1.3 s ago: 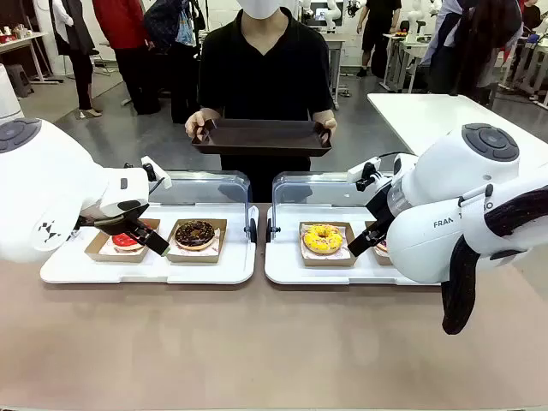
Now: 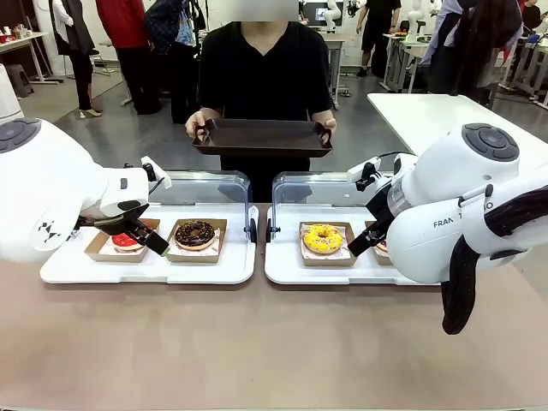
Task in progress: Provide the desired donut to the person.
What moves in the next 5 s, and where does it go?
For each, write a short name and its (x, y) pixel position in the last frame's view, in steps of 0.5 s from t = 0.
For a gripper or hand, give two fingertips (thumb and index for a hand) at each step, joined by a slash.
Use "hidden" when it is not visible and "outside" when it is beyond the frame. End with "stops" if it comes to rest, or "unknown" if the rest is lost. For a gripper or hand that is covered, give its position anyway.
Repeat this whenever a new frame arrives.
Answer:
hand on the left: (203, 124)/(193, 136) (203, 123)/(192, 136) (203, 122)/(192, 135) (204, 122)/(193, 135) (207, 122)/(196, 136) (208, 125)/(197, 138) (206, 125)/(196, 138) (205, 124)/(195, 137) (205, 124)/(195, 137) (172, 130)/(162, 148) (139, 136)/(129, 158)
robot's left gripper: (165, 254)/(138, 235) (158, 224)/(129, 204) (126, 173)/(92, 149) (126, 174)/(92, 150) (119, 171)/(99, 147) (35, 151)/(46, 133) outside outside outside stops
robot's right gripper: (380, 234)/(352, 253) (386, 217)/(356, 236) (414, 179)/(380, 201) (413, 181)/(379, 203) (420, 172)/(401, 194) (488, 167)/(504, 185) (525, 161)/(541, 171) outside stops

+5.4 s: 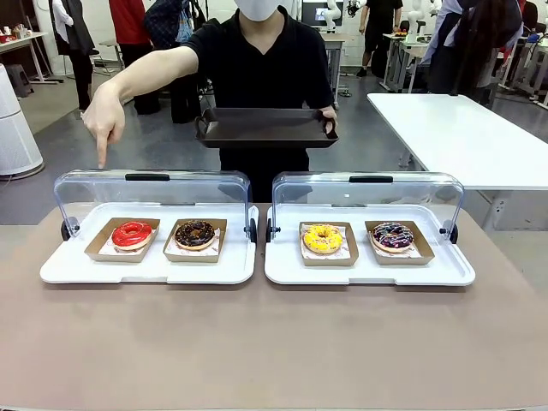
hand on the left: (113, 141)/(102, 167) (104, 141)/(95, 167) (100, 141)/(93, 166) (100, 139)/(94, 164) (100, 138)/(95, 163) (104, 138)/(99, 163) (108, 138)/(102, 163) stops
robot's left gripper: outside outside outside outside outside (47, 242)/(61, 210) (58, 257)/(77, 226) (58, 257)/(78, 226) (64, 258)/(85, 228) (81, 262)/(100, 234) (85, 270)/(104, 243)

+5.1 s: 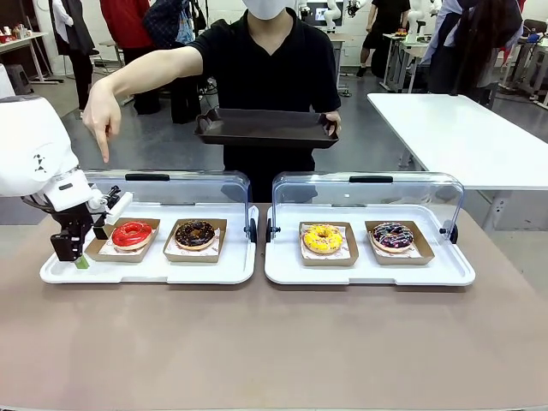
red donut in a cardboard box: (123, 239) (123, 239) (123, 239) (124, 239) (123, 239) (98, 234) (65, 217) (53, 203) (54, 193) (54, 179) (53, 149)
dark serving tray with handles: (267, 128) (268, 128) (268, 128) (269, 130) (269, 136) (270, 140) (271, 138) (266, 137) (258, 138) (250, 140) (247, 147)
hand on the left: (112, 138)/(106, 162) (113, 137)/(107, 161) (113, 137)/(107, 160) (160, 136)/(158, 150) (199, 132)/(193, 143) (214, 128)/(200, 140) (214, 127)/(200, 138) (206, 126)/(192, 136) (194, 125)/(179, 134) (184, 125)/(168, 133) (180, 131)/(164, 138)
hand on the right: (327, 116)/(335, 131) (328, 116)/(335, 130) (329, 116)/(336, 129) (329, 118)/(336, 132) (329, 123)/(337, 137) (333, 126)/(340, 141) (335, 124)/(343, 140) (333, 124)/(342, 139) (330, 124)/(341, 140) (328, 126)/(339, 142) (326, 132)/(336, 148)
robot's left gripper: (84, 269)/(103, 242) (87, 269)/(106, 243) (96, 264)/(101, 257) (96, 264)/(101, 257) (98, 260)/(98, 260) (72, 251)/(73, 251) (9, 235)/(9, 234) (1, 204)/(2, 204) stops

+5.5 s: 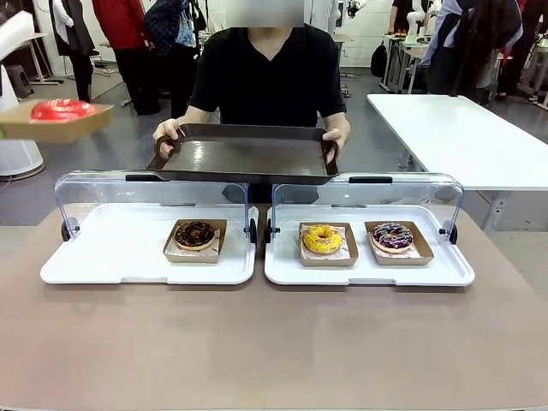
red donut in a cardboard box: (53, 120) (139, 102) (185, 108) (198, 126) (199, 138) (199, 142) (197, 141) (197, 138) (197, 135) (206, 130) (217, 134)
dark serving tray with handles: (244, 153) (244, 153) (243, 153) (242, 152) (240, 153) (239, 153) (238, 151) (239, 148) (239, 144) (245, 138) (254, 141)
hand on the left: (176, 137)/(159, 144) (171, 135)/(159, 143) (168, 133)/(158, 143) (165, 133)/(157, 142) (164, 134)/(155, 143) (164, 133)/(156, 142) (165, 131)/(156, 141) (168, 127)/(157, 139) (170, 124)/(158, 137) (181, 121)/(169, 134) (194, 127)/(187, 139)
hand on the right: (324, 137)/(333, 154) (324, 137)/(333, 154) (324, 137)/(332, 154) (322, 137)/(331, 154) (321, 137)/(329, 154) (320, 137)/(328, 153) (318, 135)/(327, 151) (317, 132)/(326, 148) (315, 127)/(325, 144) (314, 124)/(326, 141) (315, 130)/(327, 145)
robot's left gripper: outside (104, 103)/(104, 103) (156, 118)/(156, 117) (170, 138)/(171, 137) (173, 147)/(176, 142) (170, 153)/(176, 144) (166, 151)/(177, 134) (161, 153)/(175, 136) (96, 147)/(125, 129) (0, 201)/(45, 171) outside/(37, 192)

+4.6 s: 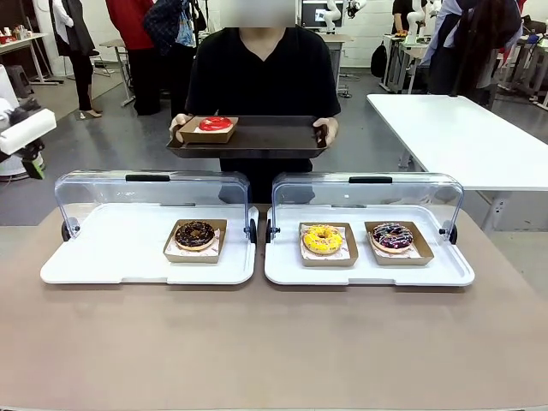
red donut in a cardboard box: (210, 129) (219, 135) (220, 138) (221, 138) (223, 138) (223, 137) (221, 135) (220, 133) (220, 133) (215, 134) (210, 135)
dark serving tray with handles: (247, 137) (255, 142) (256, 145) (256, 145) (258, 145) (259, 145) (257, 140) (256, 139) (255, 138) (250, 139) (245, 141)
hand on the left: (186, 121)/(174, 133) (196, 128)/(190, 140) (196, 130)/(191, 142) (197, 130)/(192, 142) (200, 130)/(193, 142) (200, 130)/(194, 142) (199, 129)/(194, 140) (198, 127)/(193, 139) (197, 127)/(193, 139) (192, 128)/(188, 140) (187, 129)/(183, 141)
hand on the right: (314, 124)/(326, 140) (315, 132)/(327, 146) (314, 134)/(325, 148) (314, 134)/(325, 148) (315, 134)/(327, 148) (316, 134)/(328, 148) (325, 118)/(328, 137) (329, 93)/(328, 108) (317, 133)/(318, 159) (316, 137)/(318, 163) (315, 140)/(318, 166)
robot's left gripper: outside/(39, 180) outside/(37, 192) outside/(37, 190) (9, 211)/(44, 179) outside/(2, 151) outside outside stops

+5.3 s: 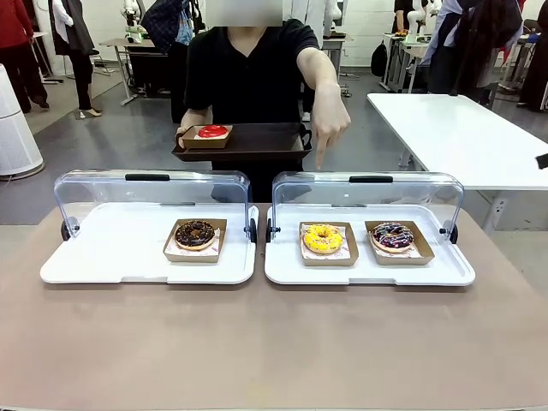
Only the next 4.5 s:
red donut in a cardboard box: (207, 136) (213, 136) (218, 135) (223, 134) stops
dark serving tray with handles: (242, 141) (247, 141) (252, 141) (256, 141) stops
hand on the left: (184, 129)/(180, 142) (190, 128)/(185, 141) (195, 127)/(191, 140) (200, 126)/(195, 139) stops
hand on the right: (314, 142)/(319, 169) (318, 140)/(321, 168) (322, 138)/(324, 167) (325, 137)/(326, 165) (323, 134)/(325, 161) (321, 133)/(321, 159) (322, 135)/(321, 162) stops
robot's right gripper: (536, 164)/outside (448, 160)/(453, 181) (410, 187)/(410, 212) (403, 196)/(403, 221) (403, 196)/(404, 220) (382, 211)/(389, 238) (353, 225)/(361, 250) (344, 231)/(351, 254) stops

